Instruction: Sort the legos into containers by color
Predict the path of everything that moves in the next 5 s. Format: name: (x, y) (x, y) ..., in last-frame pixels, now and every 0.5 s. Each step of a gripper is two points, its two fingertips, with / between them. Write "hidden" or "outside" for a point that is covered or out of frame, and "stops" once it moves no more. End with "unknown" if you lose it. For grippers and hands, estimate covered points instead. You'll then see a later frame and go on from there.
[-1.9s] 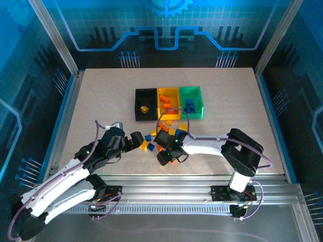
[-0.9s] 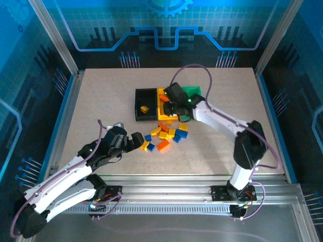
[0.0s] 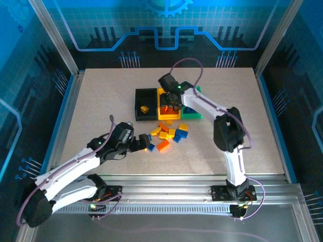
orange lego brick: (163, 145) (163, 145) (164, 148) hidden hidden hidden (173, 106) stops
robot's left gripper: (131, 146)/(147, 141) (153, 143)/(167, 148) (159, 140)/(171, 146) (161, 144)/(167, 147) (167, 125)/(172, 126) (169, 101)/(174, 101) (164, 99)/(182, 100) (140, 135)/(153, 134) (136, 143)/(148, 142) (135, 146)/(143, 145) (132, 147)/(142, 145)
robot's right gripper: (164, 103)/(175, 103) (180, 119)/(191, 119) (189, 121)/(200, 123) (192, 119)/(203, 121) (195, 121)/(206, 124) (195, 122)/(206, 125) (195, 122)/(206, 125) (195, 126)/(206, 129) stops

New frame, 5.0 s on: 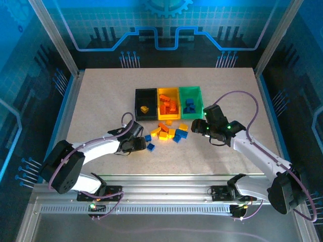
blue square lego brick: (150, 147) (150, 147) (150, 147) (150, 147) (150, 147) hidden hidden hidden hidden (196, 108) (196, 108)
robot's left gripper: (132, 147)/(142, 145) (133, 141)/(140, 140) (145, 103)/(150, 102) (142, 102)/(158, 99) (145, 132)/(161, 131) (144, 145)/(157, 145) (148, 146)/(154, 146) (177, 111)/(183, 111) (185, 99)/(196, 99) (173, 102)/(190, 101) (139, 134)/(153, 132)
robot's right gripper: (195, 126)/(206, 129) (195, 126)/(206, 129) (196, 128)/(207, 131) (195, 129)/(206, 132) (194, 131)/(205, 134) (194, 131)/(205, 134) (195, 130)/(206, 133) (198, 131)/(209, 134) (199, 131)/(210, 135) (198, 132)/(209, 135) (196, 133)/(207, 136)

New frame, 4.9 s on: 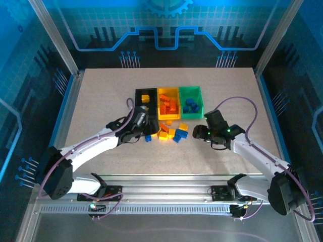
blue square lego brick: (148, 138) hidden hidden hidden hidden (193, 104) stops
yellow square lego brick: (171, 133) (171, 133) (171, 133) (171, 133) (171, 133) (171, 133) (171, 133) (173, 139) (175, 147) (175, 156) (173, 160)
robot's left gripper: (144, 128)/(157, 126) (141, 138)/(153, 138) (146, 138)/(151, 137) (173, 110)/(179, 110) (186, 100)/(196, 99) (171, 102)/(188, 100) (134, 134)/(150, 131) (125, 139)/(141, 135) (123, 139)/(139, 134) (122, 140)/(138, 135) (122, 141)/(137, 136)
robot's right gripper: (196, 133)/(207, 136) (196, 133)/(207, 136) (196, 132)/(207, 135) (196, 132)/(207, 135) (197, 132)/(208, 135) (186, 135)/(197, 136) (170, 127)/(177, 127) (172, 127)/(175, 127) (172, 143)/(177, 142) (166, 152)/(174, 150) (168, 151)/(180, 149)

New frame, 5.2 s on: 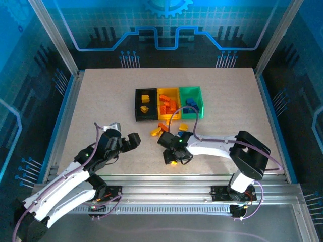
yellow square lego brick: (173, 161) (172, 154) hidden (143, 111) stops
yellow square lego brick: (164, 136) hidden (164, 136) (164, 136) (164, 136) (163, 137) (162, 140) (161, 144) hidden hidden hidden
robot's right gripper: (169, 159)/(181, 156) (171, 156)/(176, 155) (145, 109)/(150, 108) (136, 102)/(146, 101) (153, 123)/(163, 121) (155, 135)/(164, 132) (154, 143)/(165, 138) (157, 146)/(167, 140) (159, 144)/(165, 140) (143, 112)/(150, 110) (138, 101)/(146, 100)

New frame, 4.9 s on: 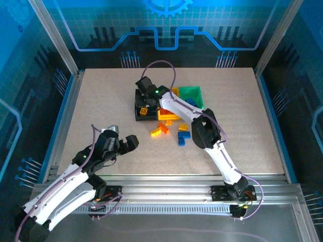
long yellow lego brick: (155, 132) (155, 132) (156, 132) (156, 132) hidden hidden hidden hidden (147, 106) stops
yellow square lego brick: (183, 127) (183, 127) (183, 127) (183, 127) (183, 127) (183, 127) (183, 127) (183, 127) (183, 127) hidden (177, 124)
robot's left gripper: (120, 146)/(135, 140) (122, 146)/(138, 141) (144, 128)/(158, 129) (151, 125)/(163, 129) (153, 129)/(162, 132) (153, 134)/(157, 135) (149, 109)/(153, 110) (143, 101)/(147, 100) (141, 100)/(157, 96) (136, 132)/(151, 128) (127, 145)/(141, 138)
robot's right gripper: (140, 102)/(147, 101) (140, 101)/(151, 100) (172, 108)/(183, 108) (184, 113)/(195, 115) (188, 112)/(200, 114) (191, 112)/(202, 115) (191, 114)/(202, 117) (191, 118)/(202, 121) (187, 129)/(198, 131) (177, 124)/(188, 126) (180, 126)/(187, 127)

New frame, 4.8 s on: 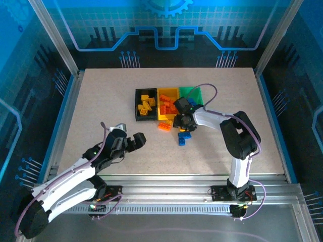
yellow square lego brick: (183, 128) (168, 120) (154, 112) (143, 106) stops
blue square lego brick: (182, 142) (182, 142) (182, 142) (182, 142) (182, 142) hidden hidden hidden hidden (189, 106) hidden
robot's left gripper: (129, 143)/(143, 137) (126, 145)/(140, 139) (123, 148)/(138, 141) (122, 149)/(136, 143) (122, 150)/(136, 143) (125, 150)/(139, 143) stops
robot's right gripper: (177, 125)/(187, 126) (179, 124)/(186, 125) (146, 105)/(153, 104) (136, 96)/(147, 96) (159, 114)/(171, 114) (177, 143)/(188, 143) (179, 143)/(186, 142) (181, 125)/(187, 125) (188, 100)/(194, 102) (188, 106)/(196, 107) (186, 125)/(190, 125)

